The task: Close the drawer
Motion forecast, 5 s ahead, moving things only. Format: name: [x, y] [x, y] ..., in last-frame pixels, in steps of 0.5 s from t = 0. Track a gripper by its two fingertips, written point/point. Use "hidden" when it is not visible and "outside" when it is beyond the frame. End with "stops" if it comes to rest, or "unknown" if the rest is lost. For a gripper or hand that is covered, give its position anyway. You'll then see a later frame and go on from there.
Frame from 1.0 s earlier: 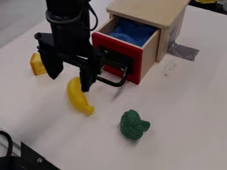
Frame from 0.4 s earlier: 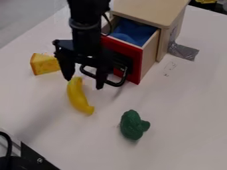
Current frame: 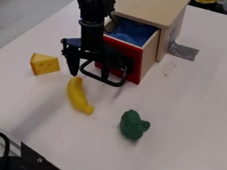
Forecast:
yellow toy banana: [78, 96] [78, 96] [78, 96] [78, 96] [81, 96] [88, 95] [92, 93] [92, 93] [93, 93] [95, 91] [95, 91]
black robot gripper: [74, 76]/[104, 83] [59, 87]/[89, 92] [48, 93]/[79, 97] [41, 94]/[72, 97] [40, 97]/[70, 97] [45, 101]/[74, 100] [52, 100]/[82, 99] [53, 99]/[83, 98] [54, 101]/[83, 100] [55, 100]/[85, 99] [61, 89]/[89, 88]

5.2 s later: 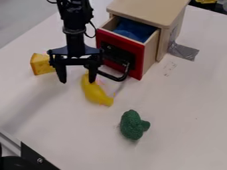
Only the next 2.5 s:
wooden drawer with red front: [129, 45] [131, 42] [134, 39] [137, 35] [139, 33] [142, 30]
black robot gripper: [64, 83]/[92, 83] [67, 82]/[94, 81] [75, 74]/[101, 74] [82, 66]/[108, 67] [84, 64]/[110, 65] [88, 60]/[113, 61]

